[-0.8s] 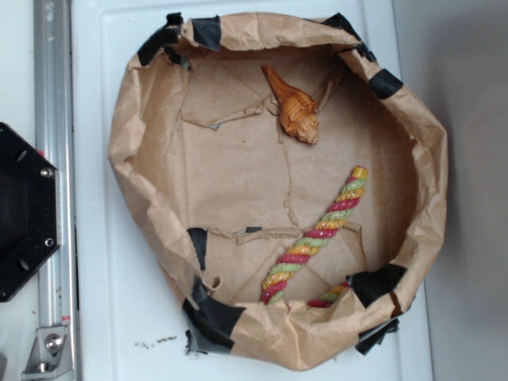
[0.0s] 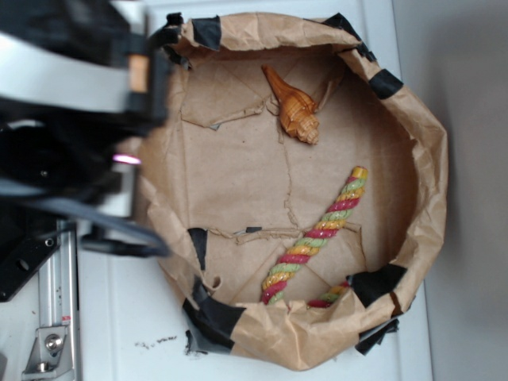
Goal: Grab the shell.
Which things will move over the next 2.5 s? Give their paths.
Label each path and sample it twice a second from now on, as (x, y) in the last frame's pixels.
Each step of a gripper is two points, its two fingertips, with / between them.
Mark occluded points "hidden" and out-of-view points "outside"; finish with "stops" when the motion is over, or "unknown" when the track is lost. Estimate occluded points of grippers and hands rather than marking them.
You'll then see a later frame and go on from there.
black robot gripper: (67, 163)/(67, 99) (196, 166)/(215, 103) (251, 146)/(284, 95) (272, 133)/(307, 90) (284, 124)/(311, 95) (291, 122)/(308, 94)

